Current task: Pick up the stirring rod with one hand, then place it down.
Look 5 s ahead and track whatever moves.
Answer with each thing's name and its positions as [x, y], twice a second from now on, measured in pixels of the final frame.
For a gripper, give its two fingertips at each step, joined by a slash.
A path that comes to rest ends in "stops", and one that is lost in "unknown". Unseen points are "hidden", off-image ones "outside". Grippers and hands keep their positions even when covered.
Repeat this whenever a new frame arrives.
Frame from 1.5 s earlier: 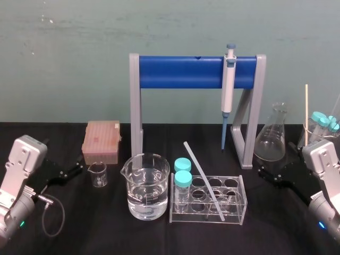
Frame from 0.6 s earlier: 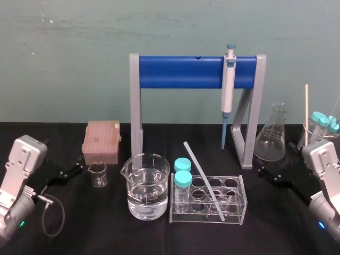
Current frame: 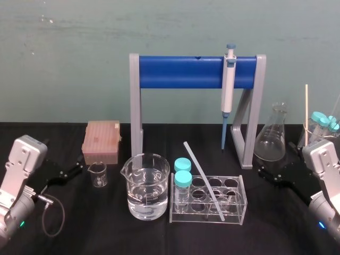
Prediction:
white stirring rod: [205, 181] [205, 181] [205, 181] [205, 181] [205, 181] [205, 181] [205, 181] [205, 179] [206, 176] [211, 167] [229, 134]
robot's right gripper: [258, 159]/[287, 144] [256, 158]/[285, 144] [224, 153]/[248, 137] [192, 163]/[213, 144] [175, 162]/[194, 143] [173, 162]/[192, 143] [176, 158]/[189, 145] [182, 154]/[186, 150] [185, 150]/[187, 148] [195, 137]/[197, 135] [224, 92]/[226, 90]

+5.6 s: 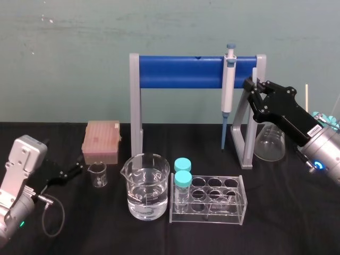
white stirring rod: [251, 114] [250, 116] [249, 116] [249, 117] [249, 117] [248, 118] [235, 133] [220, 149] [214, 154] [210, 162] [210, 172]
robot's right gripper: [245, 79]/[248, 78] [243, 83]/[245, 81] [241, 83]/[244, 82] [241, 83]/[243, 82] [241, 84]/[243, 82] [240, 84]/[242, 83] [224, 99]/[226, 97] [208, 120]/[209, 119] [201, 122]/[203, 121] [195, 133]/[197, 132] [194, 144]/[196, 143]

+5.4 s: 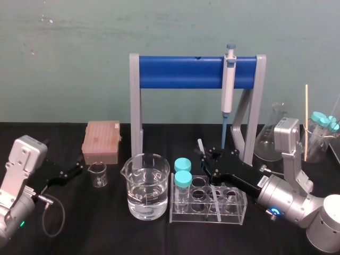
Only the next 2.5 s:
robot's right gripper: [194, 150]/[196, 149] [194, 150]/[196, 148] [189, 152]/[197, 144] [184, 157]/[202, 140] [224, 151]/[249, 138] [258, 152]/[287, 144]

